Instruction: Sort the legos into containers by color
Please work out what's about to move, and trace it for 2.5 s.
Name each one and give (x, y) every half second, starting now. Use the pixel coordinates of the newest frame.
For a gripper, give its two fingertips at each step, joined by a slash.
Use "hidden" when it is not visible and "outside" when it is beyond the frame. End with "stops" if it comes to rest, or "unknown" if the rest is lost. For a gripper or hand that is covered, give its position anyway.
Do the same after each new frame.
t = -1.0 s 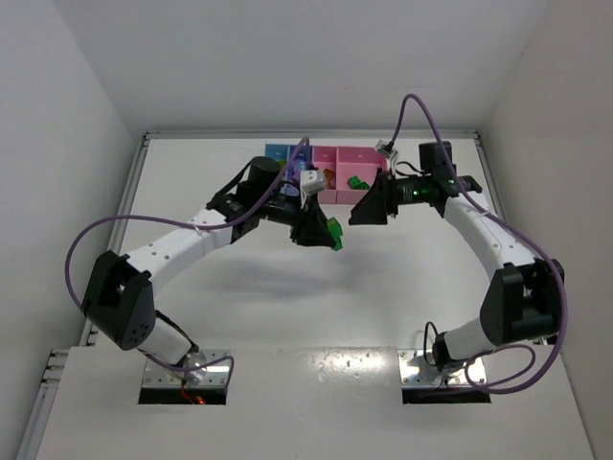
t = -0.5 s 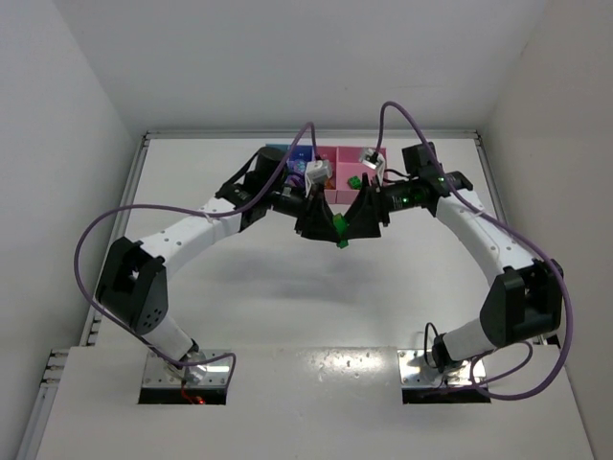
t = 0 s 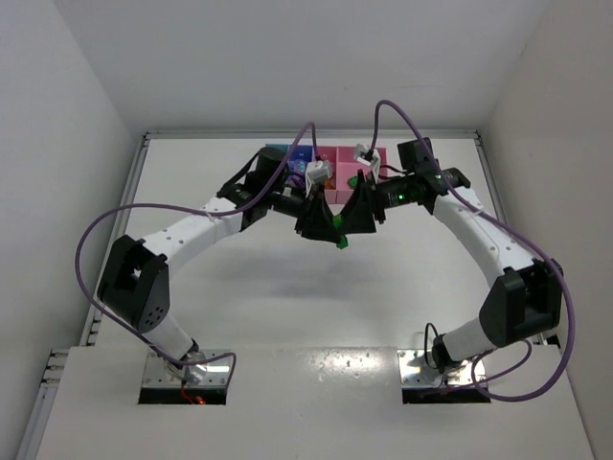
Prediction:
small green lego brick: (341, 222) hidden hidden hidden (366, 169) (369, 167)
long green lego piece: (339, 233) (319, 244) (308, 231) (320, 187) (358, 162) (374, 179)
robot's left gripper: (341, 232)/(341, 239) (329, 237)/(329, 244) (301, 235)/(306, 242) (315, 174)/(323, 180) (348, 155)/(363, 165) (313, 170)/(339, 183)
robot's right gripper: (337, 230)/(336, 219) (344, 216)/(345, 210) (360, 171)/(367, 168) (357, 167)/(380, 158) (405, 176)/(436, 166) (409, 200)/(440, 192)

